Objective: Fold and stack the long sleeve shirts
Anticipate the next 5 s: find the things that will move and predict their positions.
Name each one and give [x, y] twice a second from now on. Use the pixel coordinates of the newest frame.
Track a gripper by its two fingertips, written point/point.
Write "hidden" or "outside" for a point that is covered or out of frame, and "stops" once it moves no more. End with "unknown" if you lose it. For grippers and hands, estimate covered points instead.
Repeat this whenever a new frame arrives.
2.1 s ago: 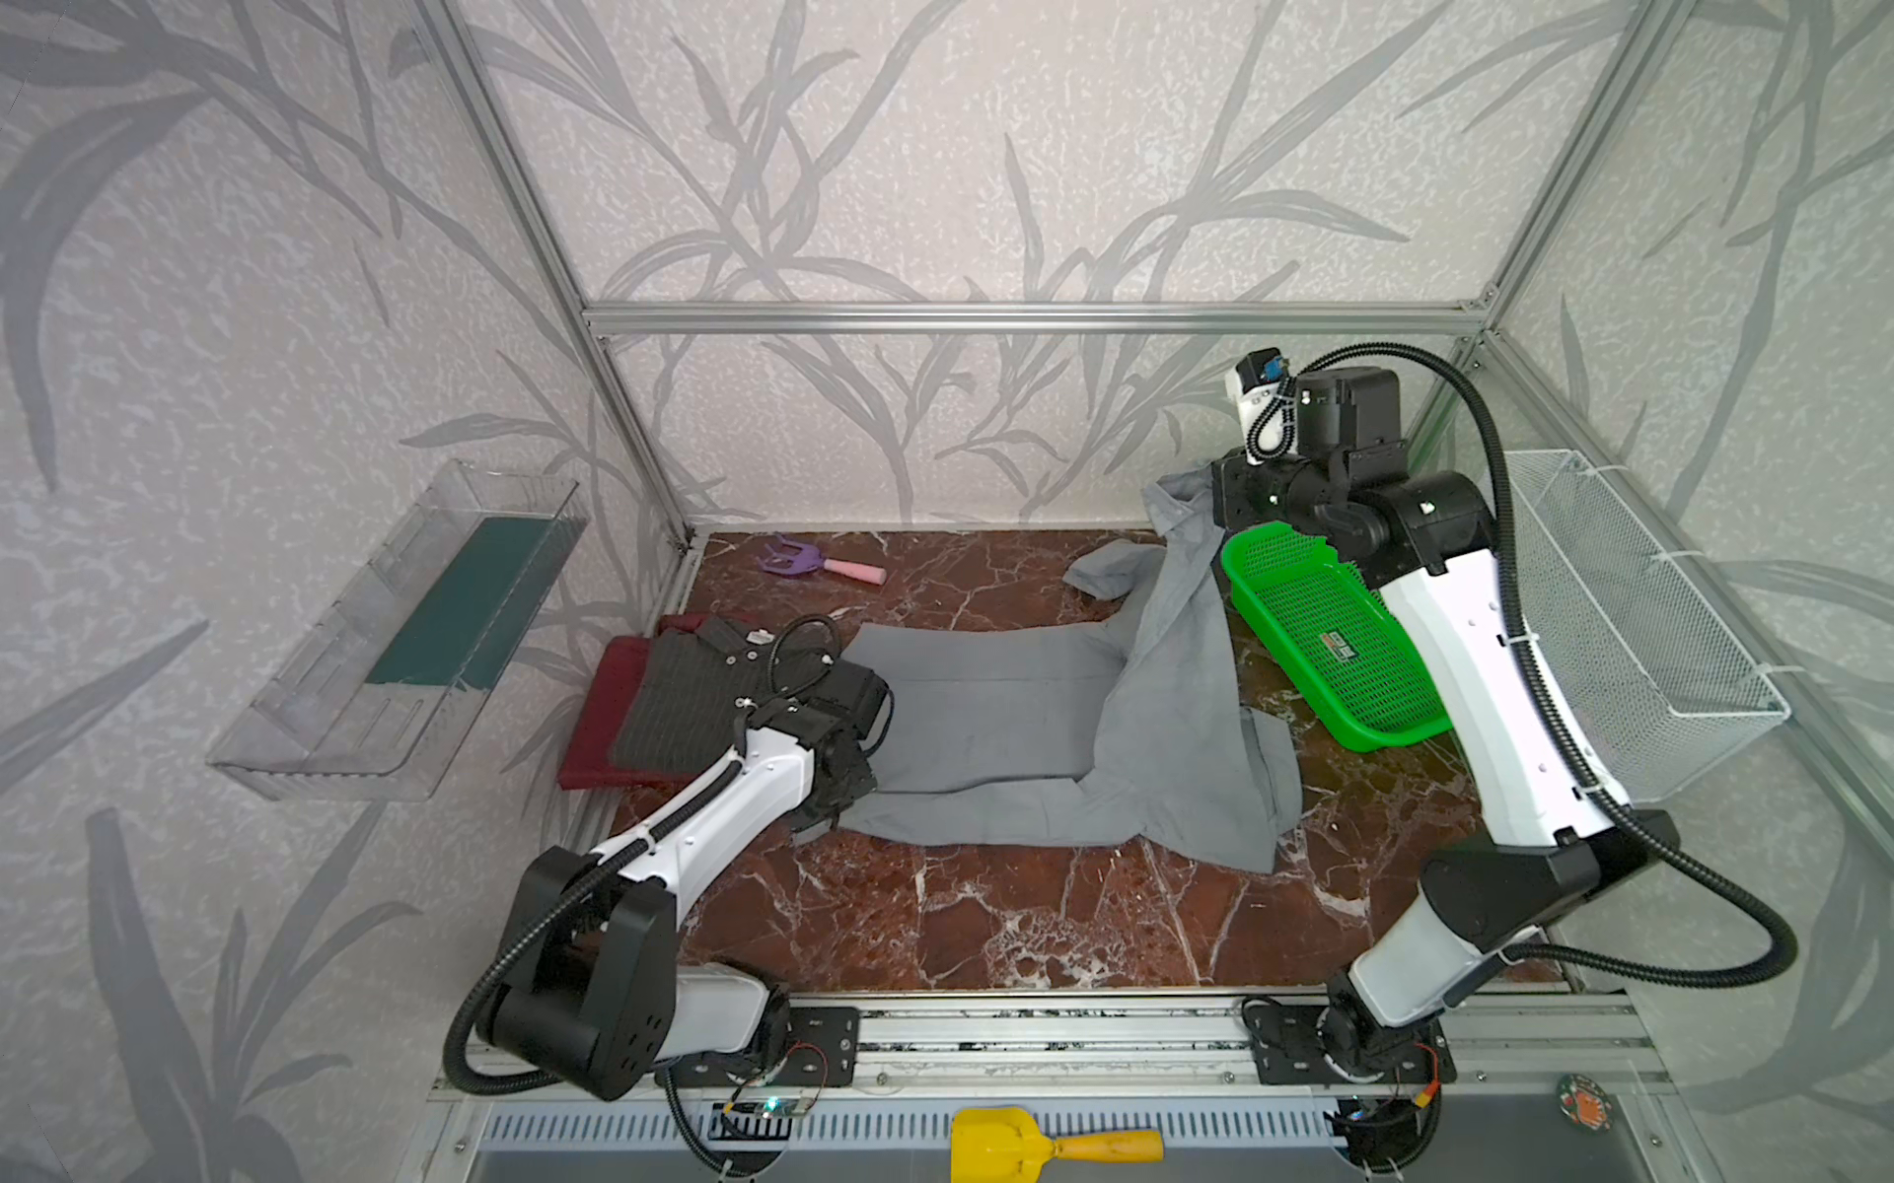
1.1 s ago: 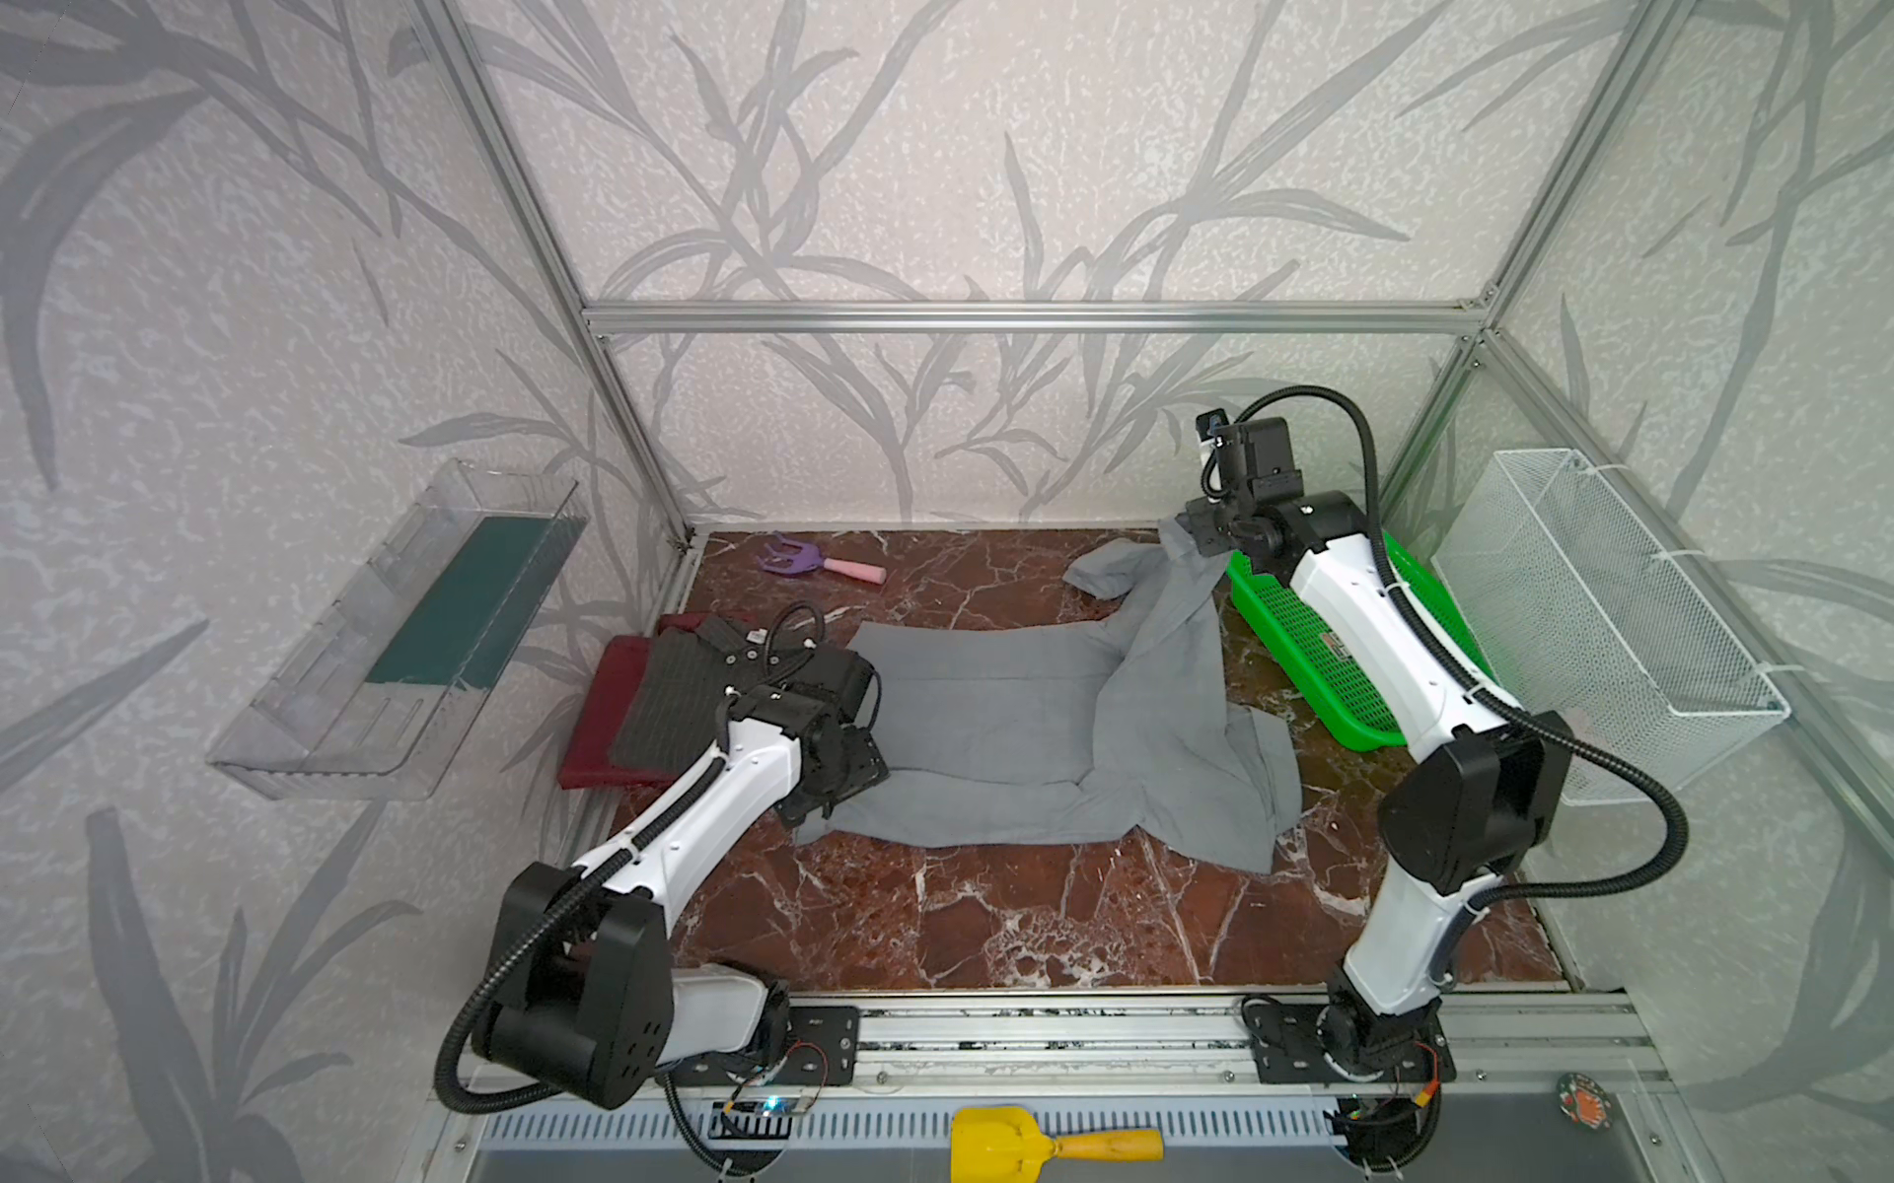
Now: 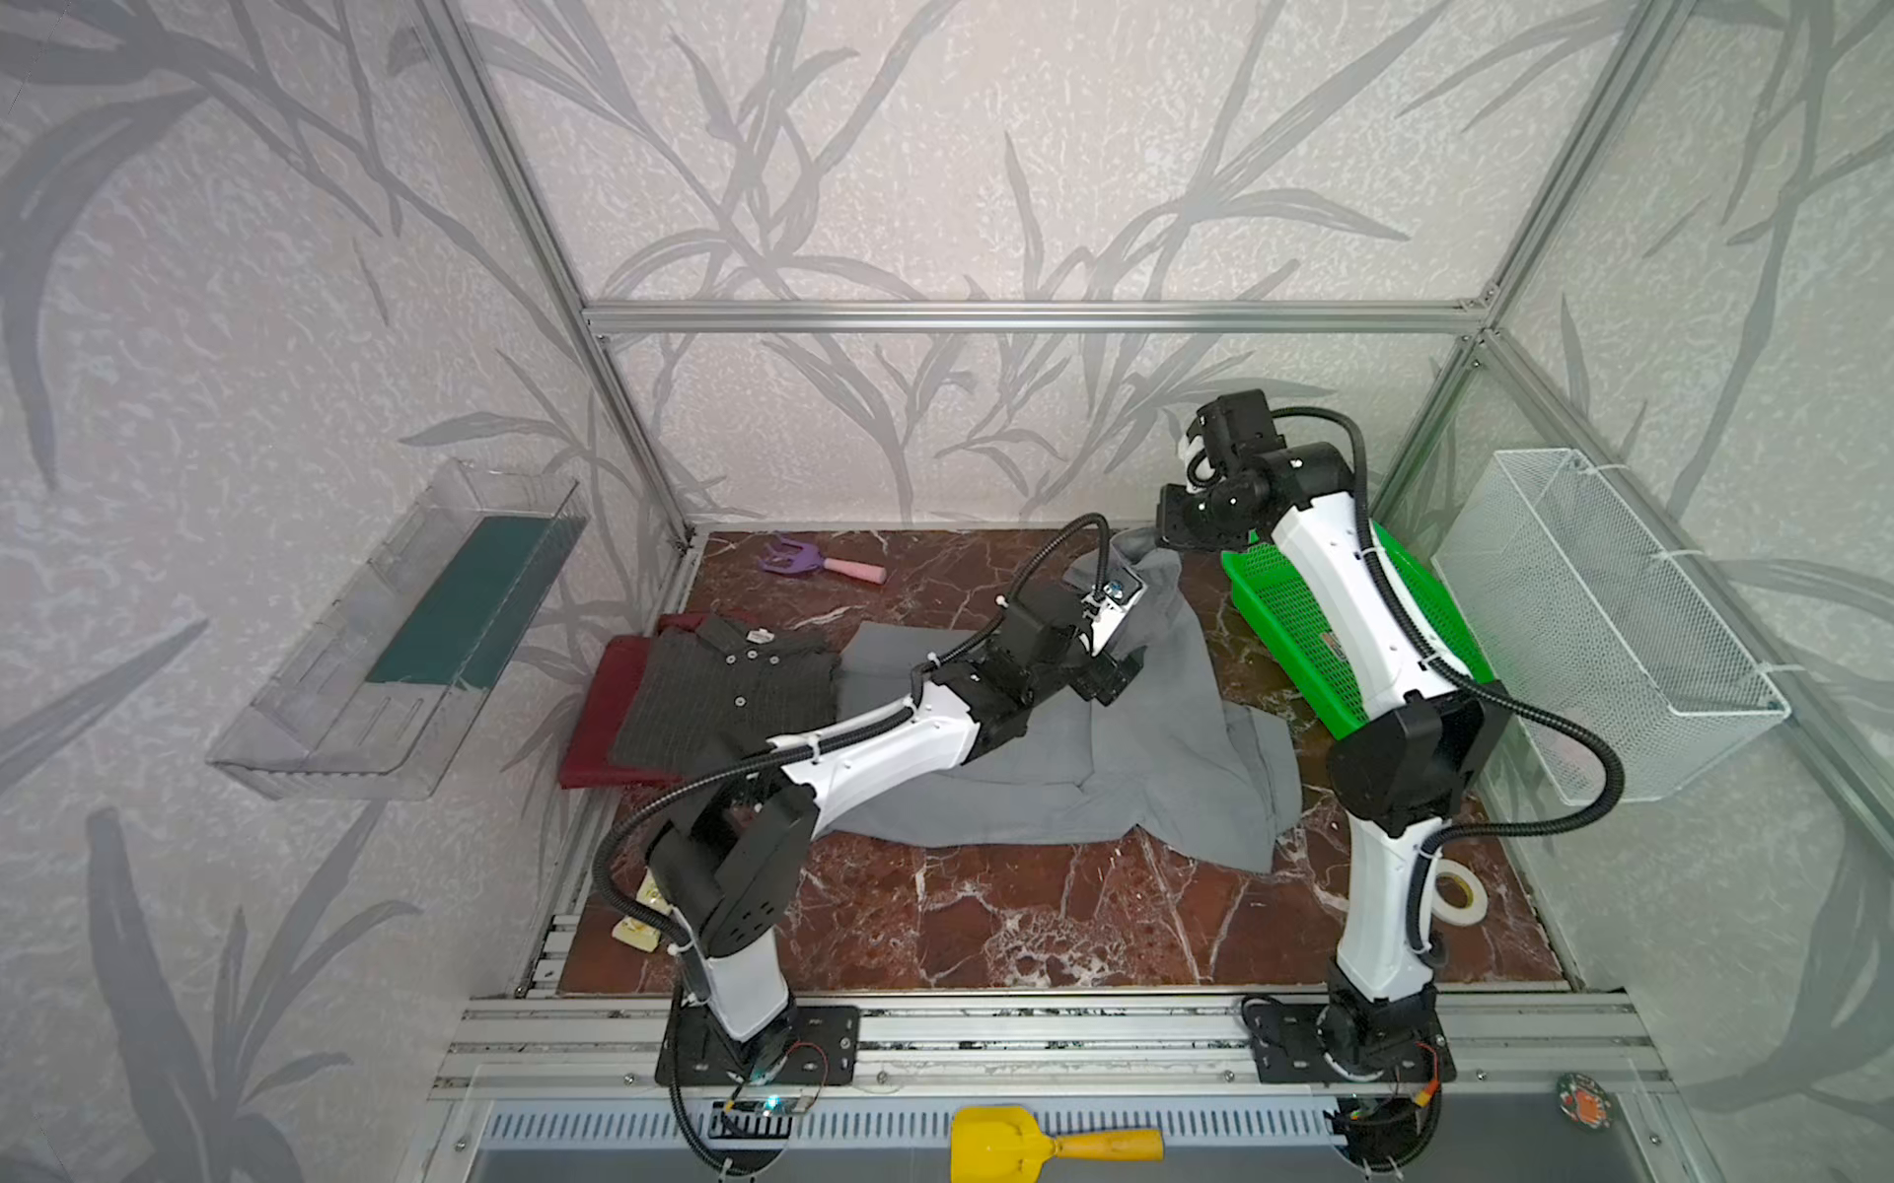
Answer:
left gripper: [1113, 701]/[1142, 660] [1139, 665]/[1163, 624] [1142, 662]/[1160, 621] [1146, 655]/[1160, 619] [1147, 641]/[1158, 615] [1145, 618]/[1151, 606] [1148, 613]/[1154, 602] [1139, 616]/[1145, 604] [1106, 662]/[1111, 650] [1055, 702]/[1058, 690] [1000, 719]/[1003, 707]
right gripper: [1160, 526]/[1163, 538] [1187, 562]/[1190, 574] [1178, 568]/[1181, 580] [1180, 562]/[1183, 574] [1176, 561]/[1180, 572] [1166, 565]/[1169, 577] [1177, 565]/[1180, 577] [1215, 567]/[1222, 589] [1287, 593]/[1308, 639] [1258, 673]/[1281, 715] [1214, 706]/[1240, 745]

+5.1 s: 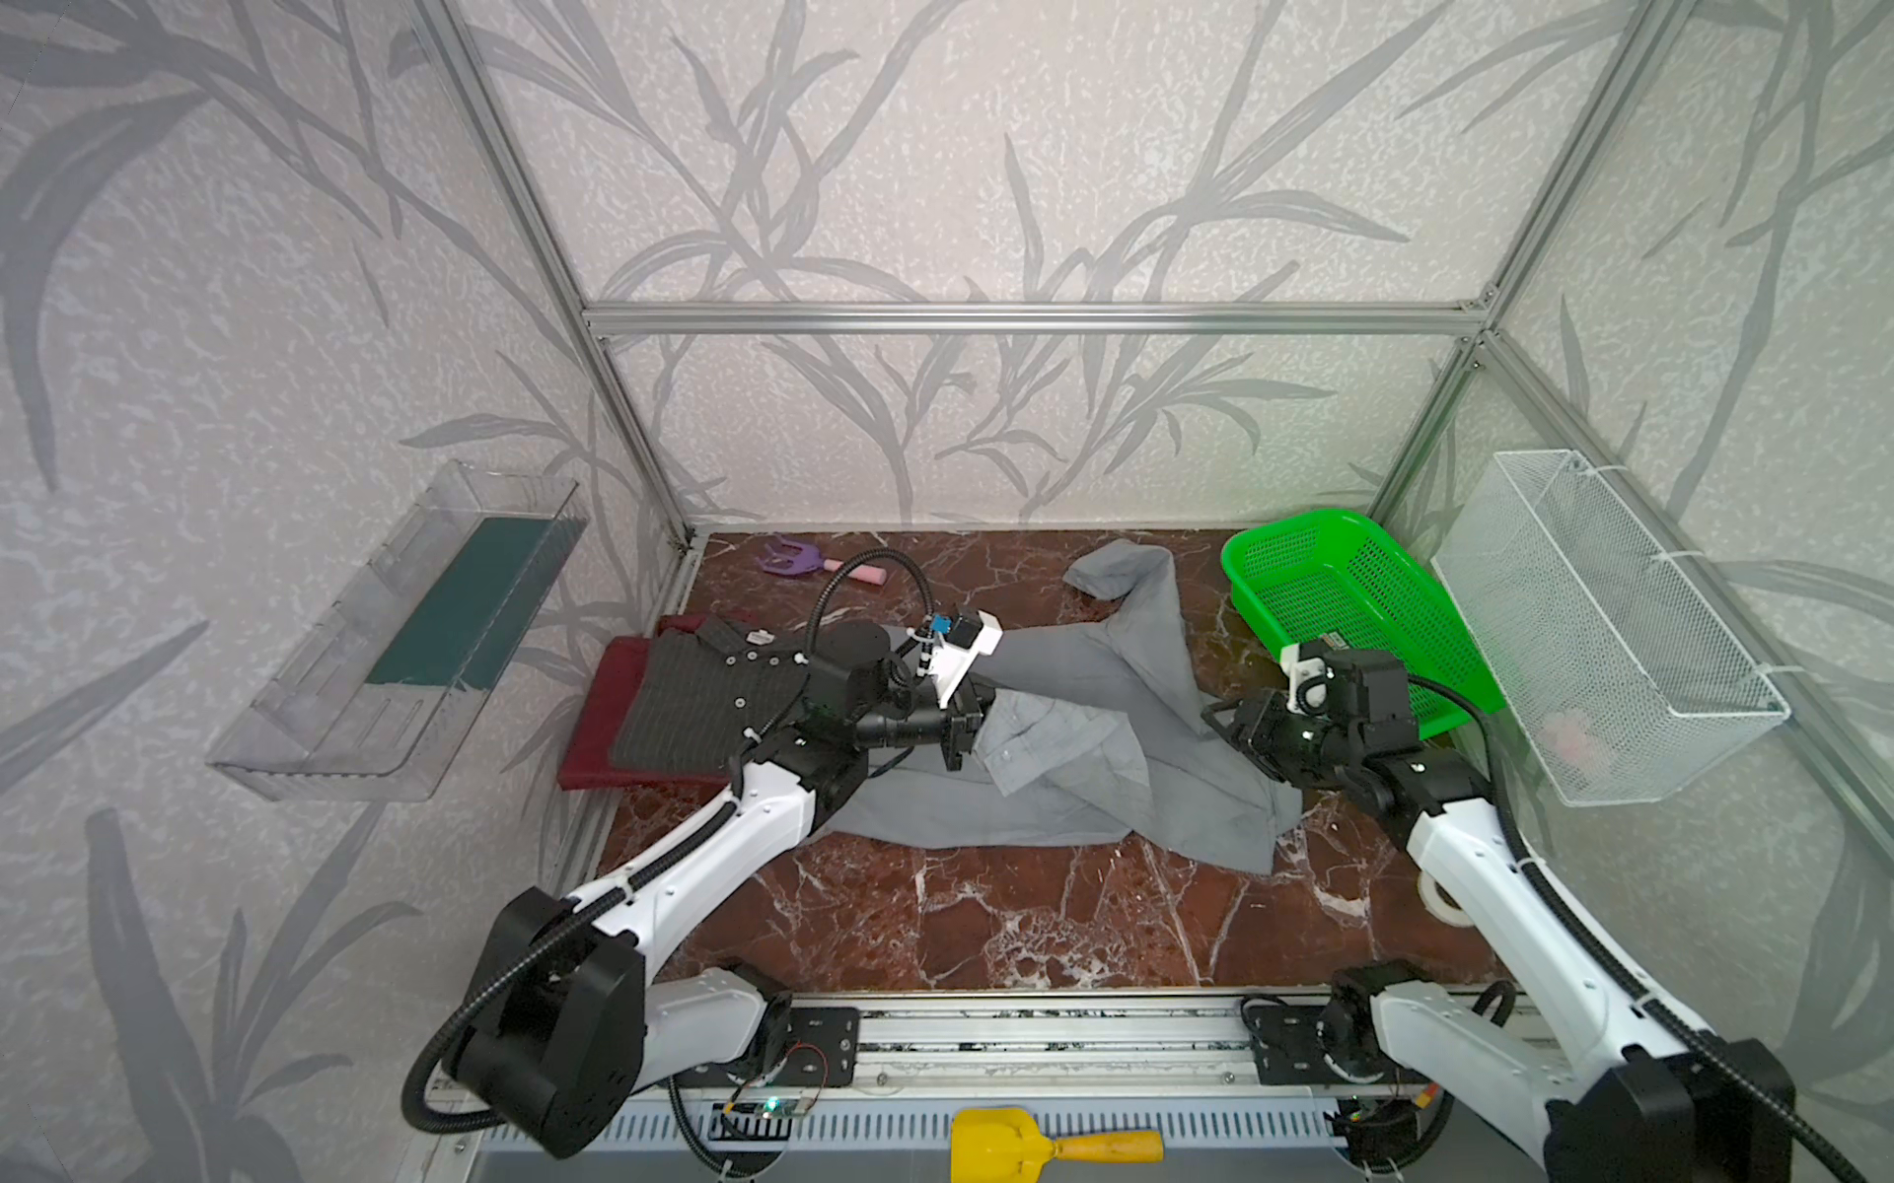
left gripper: [988, 722]/[991, 710] [968, 697]/[975, 681] [977, 707]/[1001, 671] [1004, 767]/[1029, 727] [1012, 805]/[1029, 773] [1022, 795]/[1035, 779] [1021, 784]/[1030, 775] [995, 758]/[1003, 747] [931, 786]/[937, 777] [889, 801]/[894, 793] [859, 799]/[851, 793]
right gripper: [1204, 710]/[1231, 748] [1164, 729]/[1196, 761] [1109, 732]/[1138, 762] [1112, 720]/[1140, 755] [1149, 691]/[1173, 734] [1164, 689]/[1191, 736] [1171, 690]/[1197, 737] [1176, 696]/[1203, 743] [1166, 717]/[1197, 760] [1158, 743]/[1191, 779] [1123, 760]/[1158, 793]

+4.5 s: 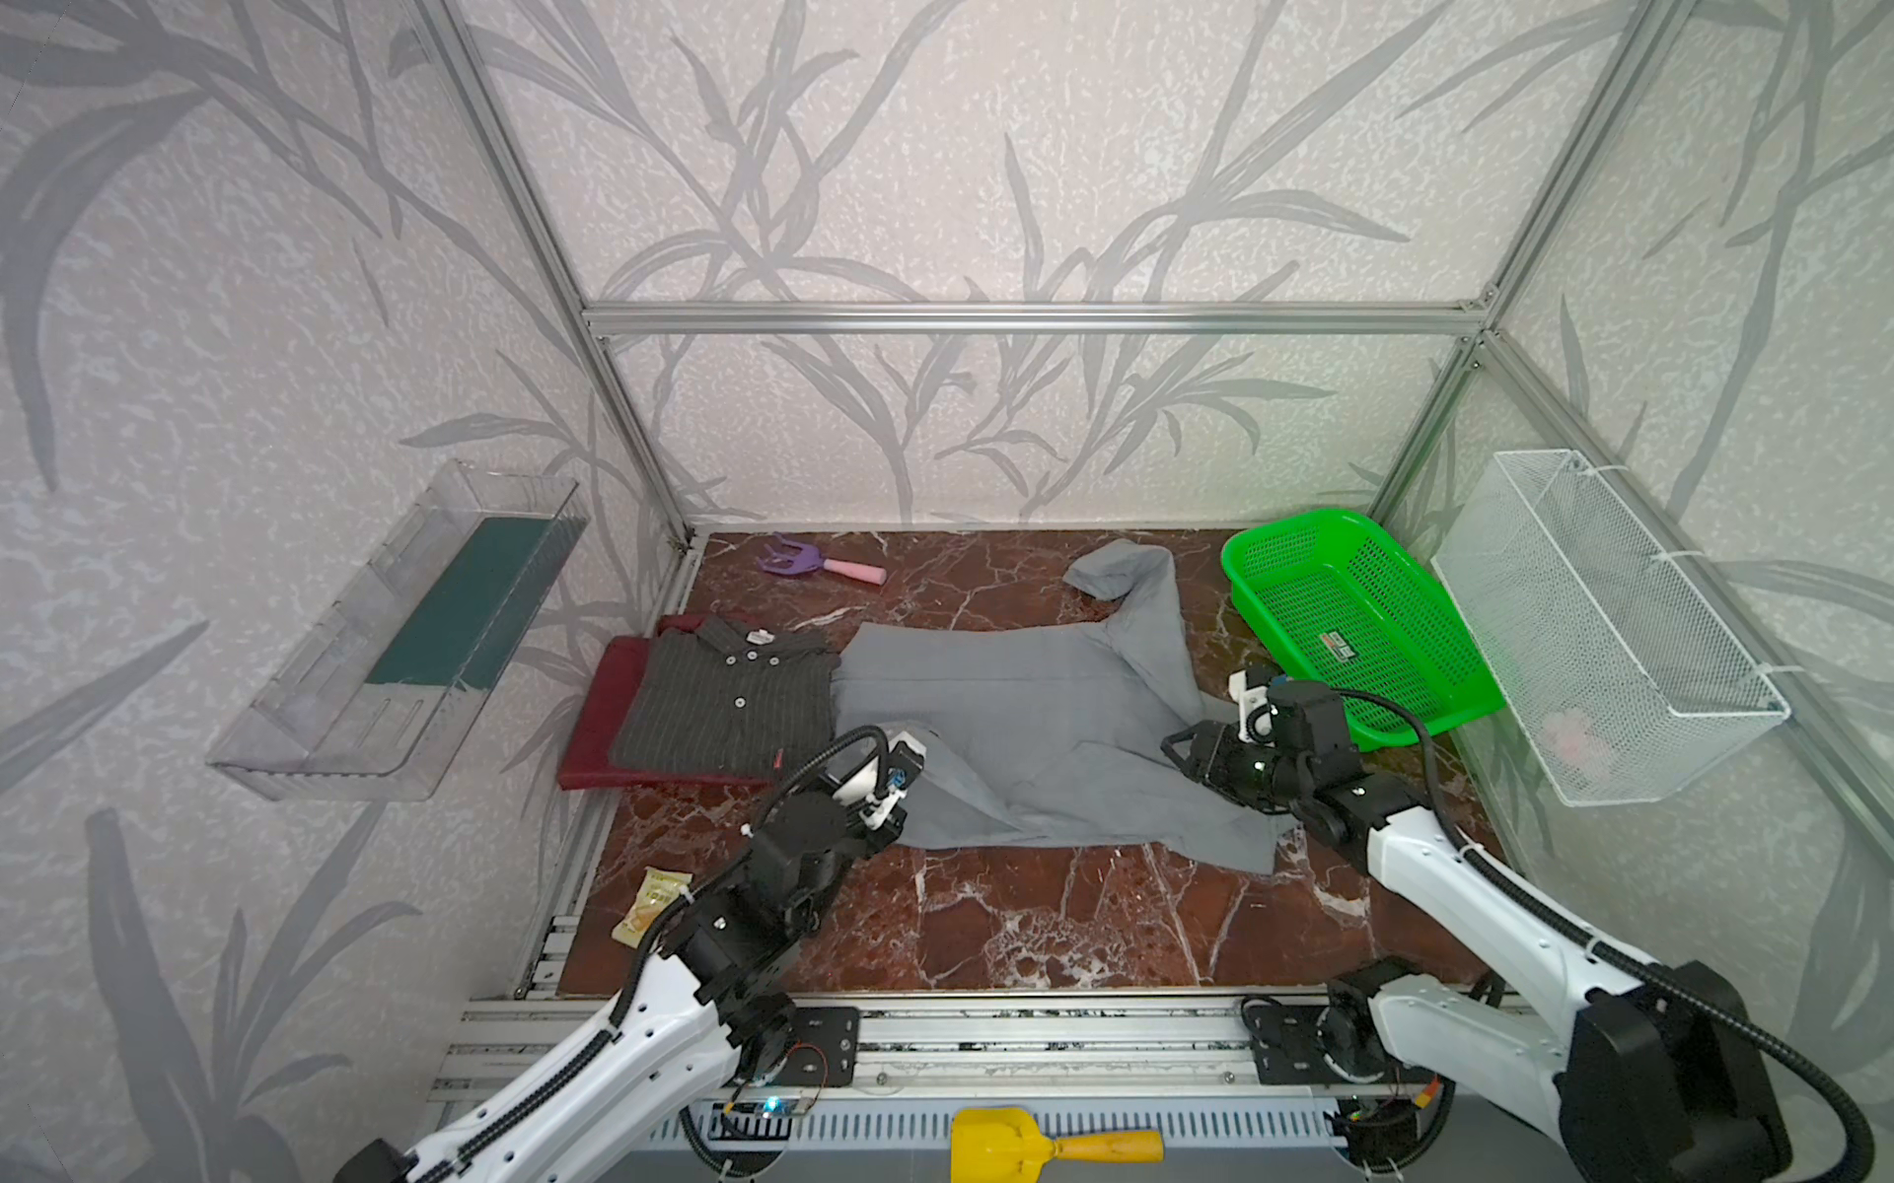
left gripper: [891, 801]/[897, 793] [861, 799]/[854, 793] [837, 797]/[784, 794] [827, 797]/[721, 796] [828, 798]/[704, 796] stops
right gripper: [1160, 742]/[1193, 778] [1126, 758]/[1160, 792] [1085, 785]/[1122, 818] [1061, 804]/[1100, 841] [1057, 803]/[1093, 849] [954, 860]/[967, 899] [902, 865]/[916, 896] [885, 853]/[895, 874] [887, 808]/[893, 820] [886, 749]/[894, 764] [871, 776]/[885, 801]

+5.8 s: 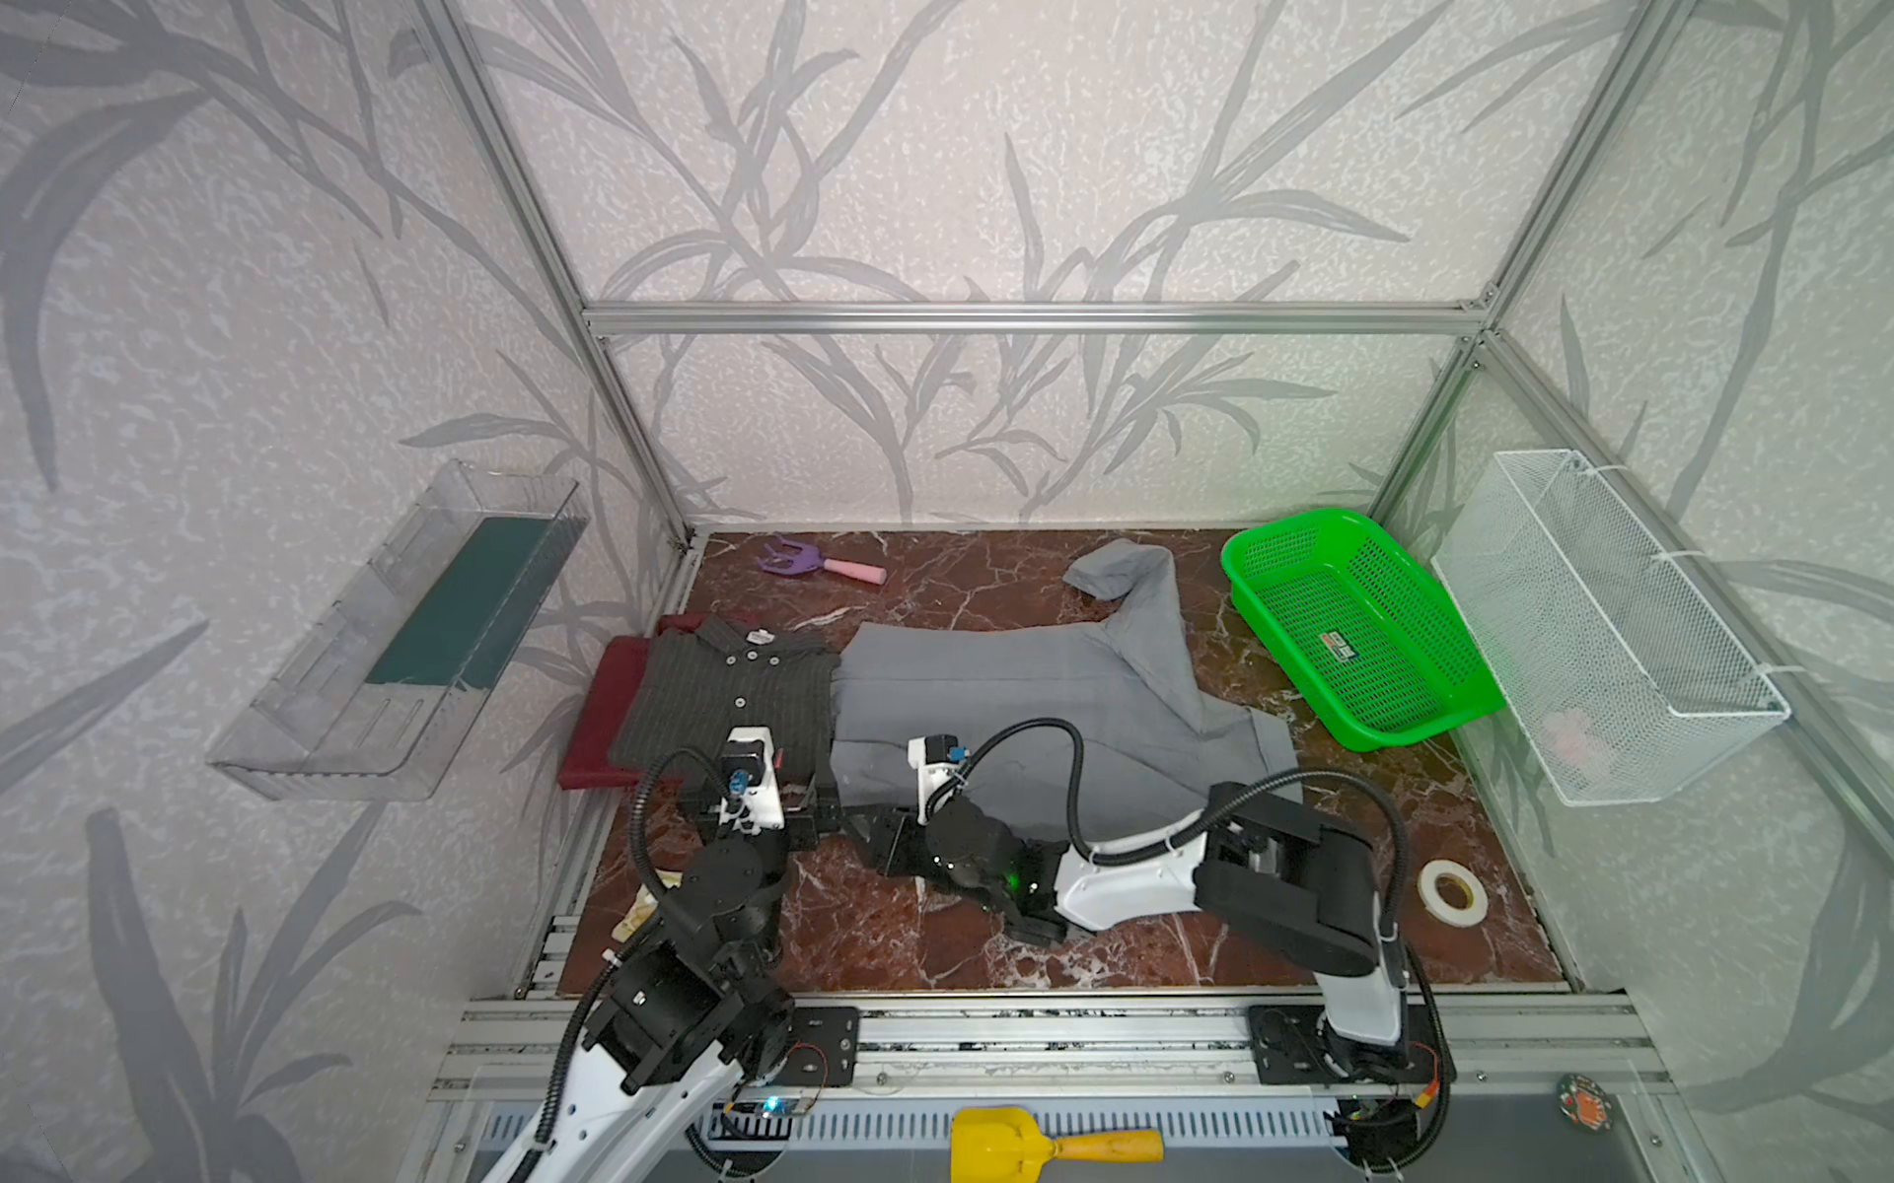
left gripper: [829, 799]/[704, 796] [903, 761]/[833, 744] [938, 783]/[925, 753] [936, 803]/[943, 775] [925, 809]/[939, 790] [923, 810]/[938, 795] [923, 812]/[938, 798] [923, 813]/[938, 799] [906, 799]/[935, 775] [891, 810]/[920, 790] [885, 816]/[914, 799]
right gripper: [846, 822]/[870, 864] [1048, 725]/[1067, 778] [1184, 780]/[1194, 819] [1205, 800]/[1220, 830] [1251, 809]/[1269, 838] [1254, 820]/[1267, 840] [1266, 810]/[1276, 826] [1296, 801]/[1305, 816] [1290, 769]/[1302, 804] [1216, 751]/[1228, 787] [1213, 751]/[1228, 787]

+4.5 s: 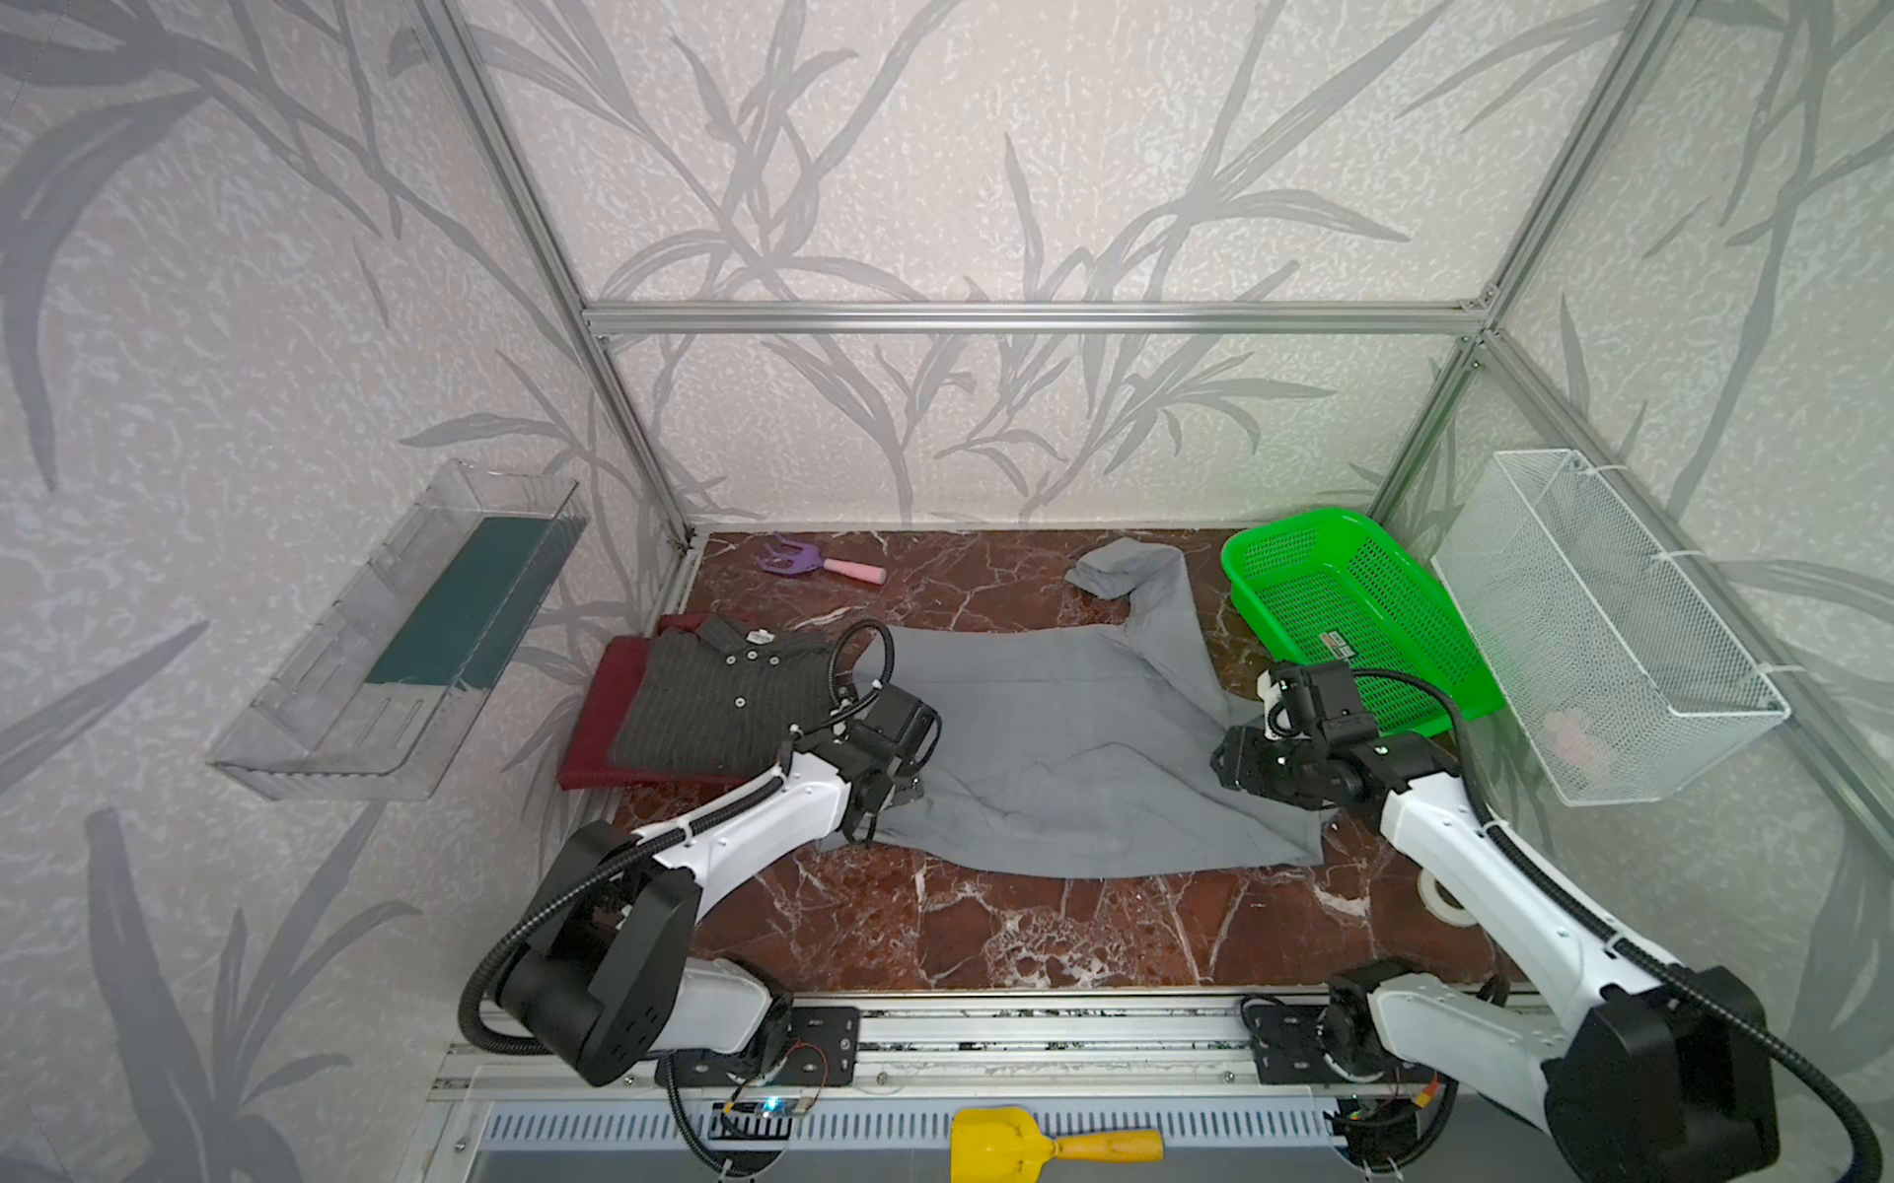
left gripper: [891, 810]/[920, 790] [885, 816]/[914, 799] [867, 825]/[897, 807] [873, 822]/[891, 810] [876, 810]/[888, 801] [901, 679]/[909, 668] [920, 639]/[926, 627] [896, 704]/[914, 686] [871, 748]/[897, 724] [856, 785]/[885, 761] [846, 818]/[876, 797]
right gripper: [1216, 751]/[1228, 787] [1213, 751]/[1228, 787] [1213, 751]/[1228, 787] [1213, 751]/[1228, 787] [1213, 751]/[1228, 787] [1211, 751]/[1226, 787] [1199, 763]/[1222, 799] [1183, 798]/[1207, 830] [1188, 796]/[1201, 829] stops

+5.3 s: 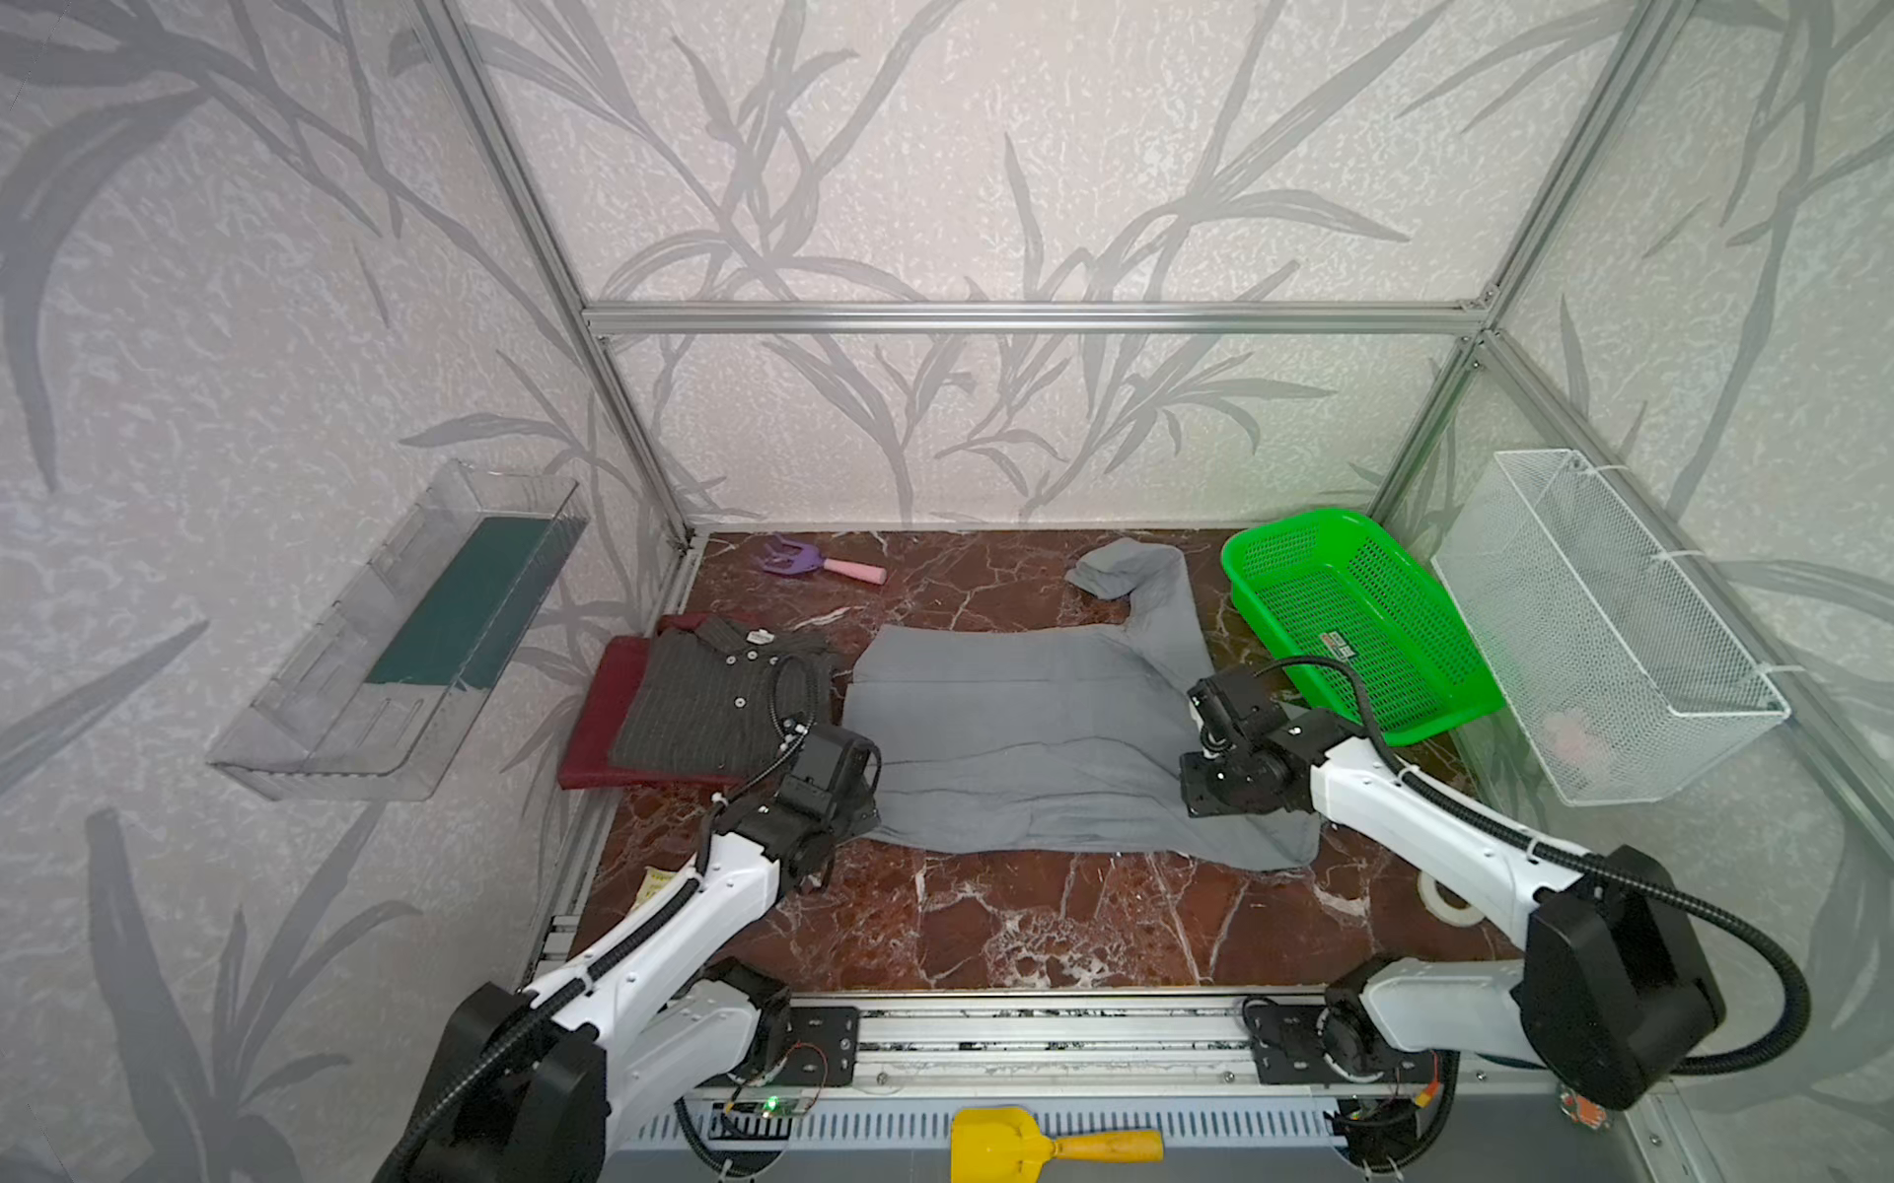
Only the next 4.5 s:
right gripper: [1184, 778]/[1195, 813] [1183, 776]/[1195, 810] [1187, 784]/[1199, 815] [1194, 788]/[1206, 817] [1215, 784]/[1227, 814] [1235, 800]/[1249, 830] [1253, 812]/[1267, 837] [1262, 796]/[1271, 812] [1262, 791]/[1271, 805] [1254, 805]/[1265, 822]

